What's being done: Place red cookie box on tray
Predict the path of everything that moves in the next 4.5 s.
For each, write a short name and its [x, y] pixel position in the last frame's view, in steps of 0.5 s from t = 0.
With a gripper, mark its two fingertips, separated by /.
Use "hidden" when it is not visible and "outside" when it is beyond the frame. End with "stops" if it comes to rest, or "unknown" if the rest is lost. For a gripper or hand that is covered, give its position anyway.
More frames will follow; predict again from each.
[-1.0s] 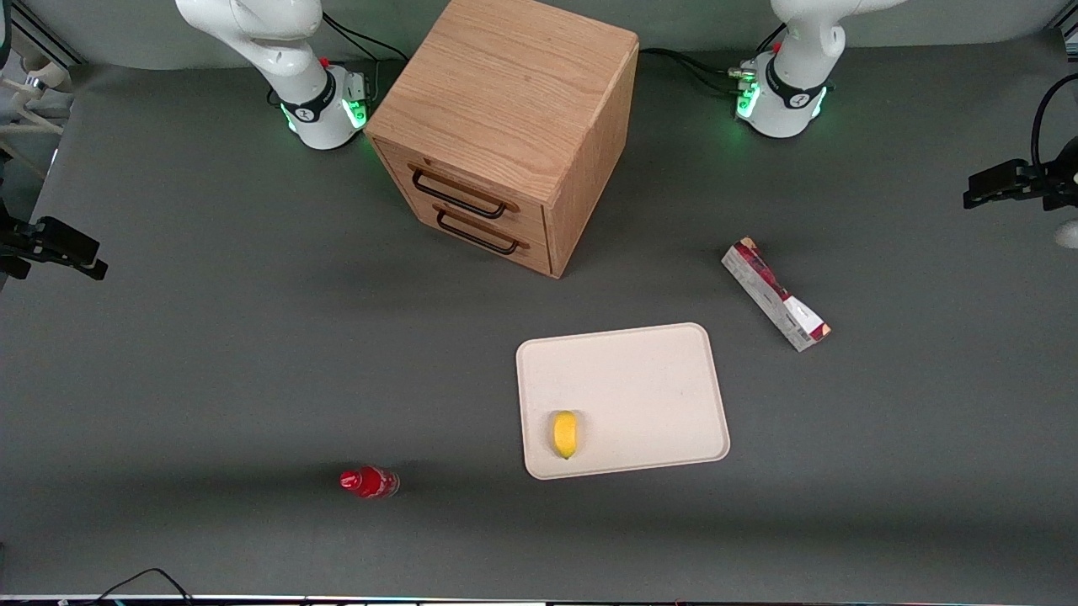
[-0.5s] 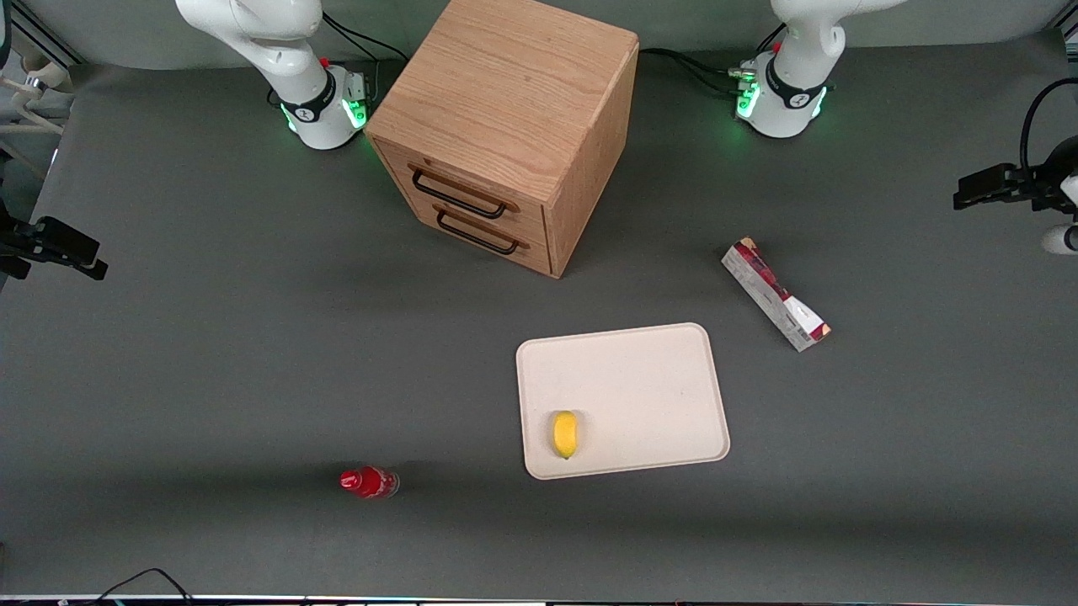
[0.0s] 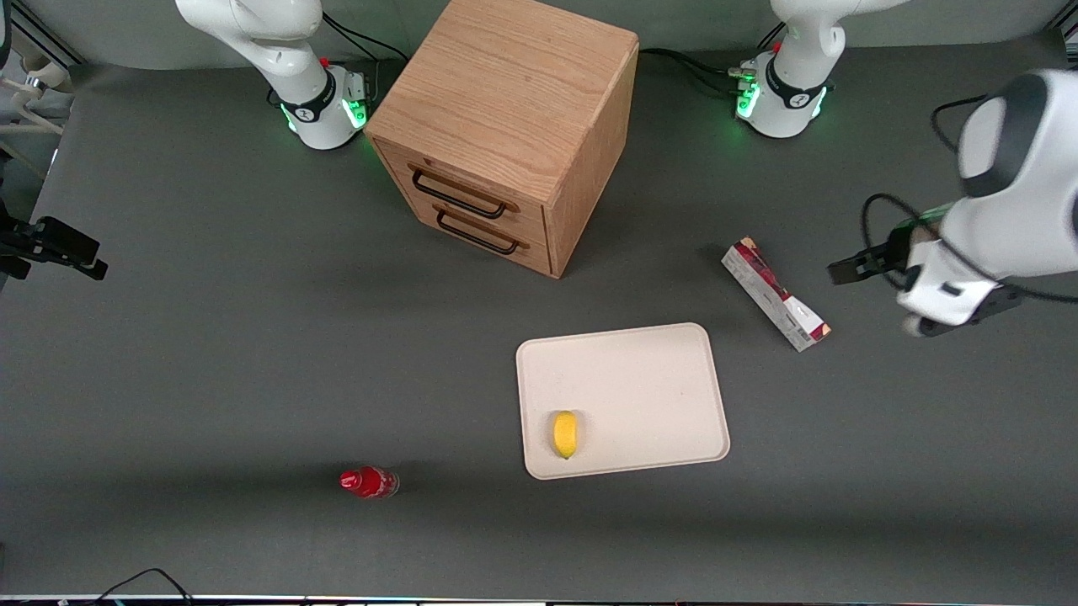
red and white cookie box: [776, 295] [777, 295] [786, 300] [795, 305] [821, 329] [768, 354] [715, 380] [701, 387] stops
gripper: [839, 269]/[896, 246] [779, 290]/[824, 271] [764, 288]/[792, 274] [778, 291]/[781, 290] [819, 320]/[822, 319] [755, 340]/[759, 339] [699, 375]/[702, 375] [694, 387]/[727, 381] [757, 337]/[812, 324] [912, 215]/[984, 209]

